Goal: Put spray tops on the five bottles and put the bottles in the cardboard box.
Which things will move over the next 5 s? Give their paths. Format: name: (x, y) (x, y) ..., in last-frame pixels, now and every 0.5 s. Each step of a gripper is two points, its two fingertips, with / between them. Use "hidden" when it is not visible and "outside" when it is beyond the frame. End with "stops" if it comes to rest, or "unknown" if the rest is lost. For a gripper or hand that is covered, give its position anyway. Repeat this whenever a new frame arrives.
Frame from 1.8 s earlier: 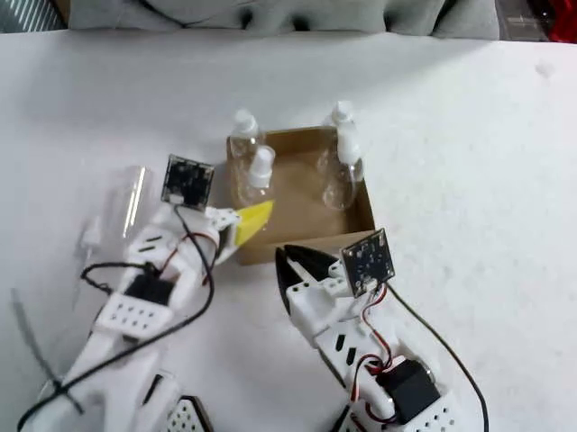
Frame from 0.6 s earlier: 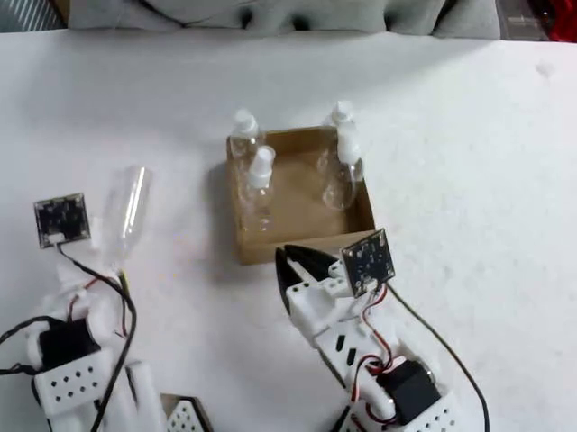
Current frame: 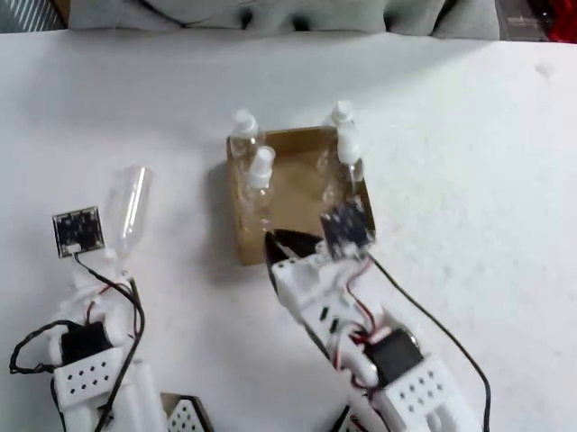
clear bottle with spray top: (258, 191) (258, 191) (258, 191) (258, 189) (257, 185) (254, 177) stops
left gripper: (113, 265)/(121, 264) (113, 265)/(121, 264) (113, 266)/(121, 265) (113, 266)/(121, 265) (113, 266)/(121, 265) (113, 266)/(121, 265) (113, 266)/(121, 265) (113, 266)/(121, 265) (82, 264)/(90, 262) (18, 260)/(27, 256) (7, 252)/(18, 246)
right gripper: (267, 233)/(274, 229) (255, 233)/(265, 228) (247, 232)/(258, 227) (247, 229)/(258, 224) (249, 222)/(260, 218) (243, 213)/(254, 208) (241, 209)/(252, 205) (247, 214)/(258, 210) (229, 230)/(239, 226) (163, 256)/(172, 252) (111, 258)/(119, 252)

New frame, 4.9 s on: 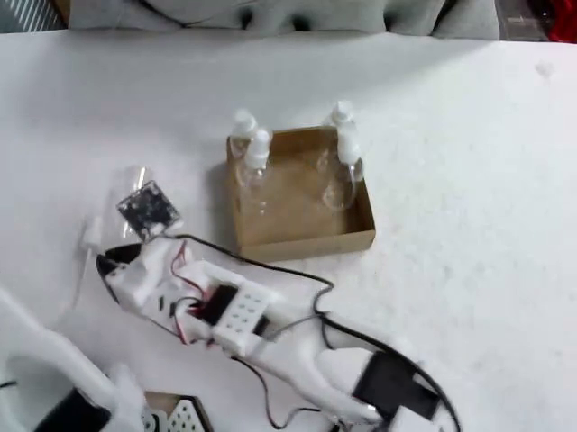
white spray top with tube: (87, 252) (87, 252) (87, 252) (87, 252) (87, 252) (87, 252) (87, 250) (146, 268) (246, 298) (316, 298) (321, 306)
left gripper: (5, 257)/(14, 250) (19, 235)/(35, 229) (42, 232)/(62, 229) (67, 240)/(90, 242) (79, 240)/(102, 247) (87, 239)/(104, 246) (90, 239)/(102, 243) (152, 256)/(164, 261) (255, 283)/(266, 290) (330, 285)/(340, 294) (334, 294)/(344, 303)
right gripper: (97, 256)/(105, 250) (165, 267)/(173, 261) (241, 266)/(249, 261) (305, 259)/(314, 256) (305, 261)/(314, 260) (305, 263)/(314, 261) (327, 255)/(335, 254) (398, 250)/(406, 253) (470, 255)/(478, 260) (510, 256)/(518, 263) (513, 247)/(520, 253)

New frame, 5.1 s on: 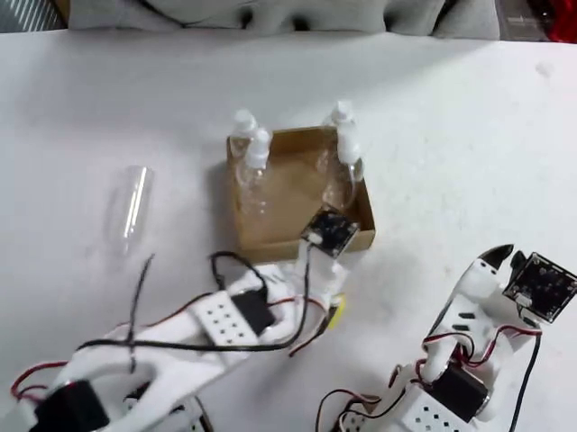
white spray top with tube: (321, 311) (325, 320) (325, 321) (325, 321) (325, 321) (325, 321) (326, 321) (328, 321) (374, 294) (458, 248) (493, 234)
left gripper: (333, 298)/(343, 307) (332, 300)/(374, 320) (285, 282)/(334, 303) (223, 264)/(280, 281) (140, 262)/(203, 265) (118, 267)/(181, 265) (119, 269)/(182, 266) stops
right gripper: (513, 245)/(520, 251) (503, 249)/(510, 256) (476, 262)/(484, 267) (443, 273)/(456, 277) (396, 280)/(423, 281) (362, 292)/(395, 288) (347, 300)/(377, 294) (341, 304)/(363, 298) (375, 282)/(385, 280) (452, 257)/(462, 259) (484, 256)/(494, 261)

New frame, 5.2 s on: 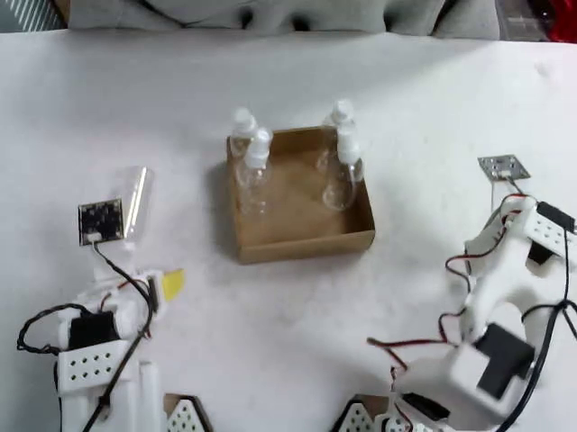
white spray top with tube: (492, 232) (496, 233) (493, 244) (490, 243) stops
clear uncapped bottle: (131, 214) (131, 214) (131, 214) (131, 214) (131, 214) (131, 214) (131, 214) (131, 214) (147, 216) (174, 221) (167, 219)
left gripper: (121, 271)/(184, 270) (121, 271)/(184, 270) (121, 271)/(184, 270) (121, 271)/(184, 270) (108, 261)/(171, 255) (84, 226)/(147, 215) (79, 196)/(135, 186) (81, 196)/(120, 178) (105, 191)/(138, 176) (129, 190)/(162, 185) (127, 186)/(162, 181)
right gripper: (483, 258)/(493, 263) (487, 261)/(497, 265) (484, 271)/(494, 276) stops

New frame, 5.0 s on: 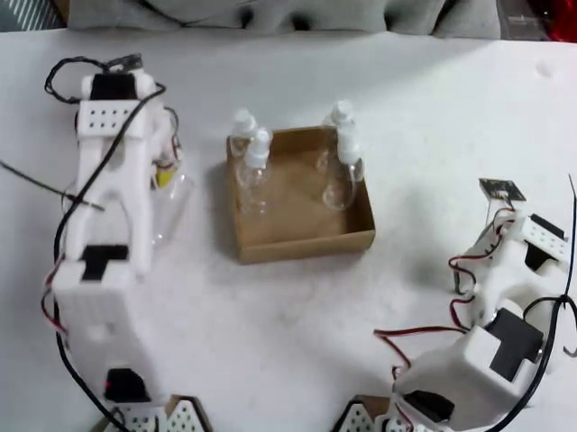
white spray top with tube: (487, 243) (487, 243) (487, 243) (487, 243) (486, 240) (485, 238) (481, 236) (475, 235) stops
clear uncapped bottle: (167, 219) (160, 217) (150, 213) (125, 205) (113, 194) (100, 183) (95, 178) (91, 175) (77, 162) stops
left gripper: (127, 186)/(162, 181) (141, 229)/(175, 232) (133, 239)/(167, 238) (95, 239)/(121, 227) (80, 228)/(102, 206) (65, 217)/(84, 185) (68, 205)/(98, 151) (81, 195)/(108, 137) (76, 180)/(96, 131) (70, 166)/(84, 115) (64, 152)/(72, 100)
right gripper: (480, 271)/(490, 275) (480, 271)/(490, 275) (480, 271)/(490, 275) (480, 271)/(490, 275) (479, 269)/(489, 273) (479, 266)/(489, 271) (475, 264)/(485, 269) (470, 264)/(480, 267) stops

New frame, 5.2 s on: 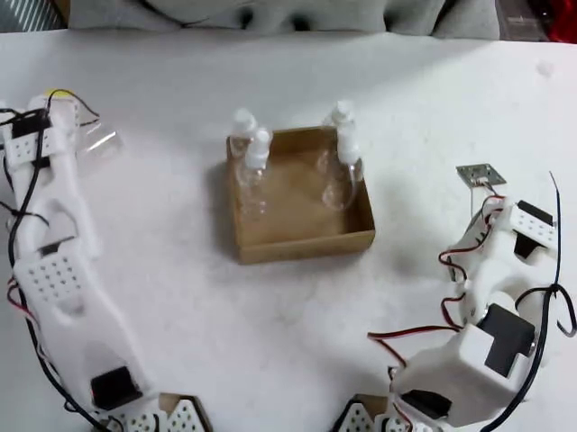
clear uncapped bottle: (76, 158) (127, 217) (171, 269) (191, 295) (196, 304) (196, 304) (196, 304) (192, 303) (177, 281) (166, 262) (165, 257)
left gripper: (61, 147)/(67, 94) (96, 158)/(126, 117) (116, 167)/(163, 137) (115, 178)/(166, 156) (112, 211)/(170, 198) (140, 259)/(193, 267) (173, 286)/(210, 309) (184, 292)/(211, 318) (166, 291)/(190, 313) (140, 288)/(162, 299) (126, 286)/(148, 290)

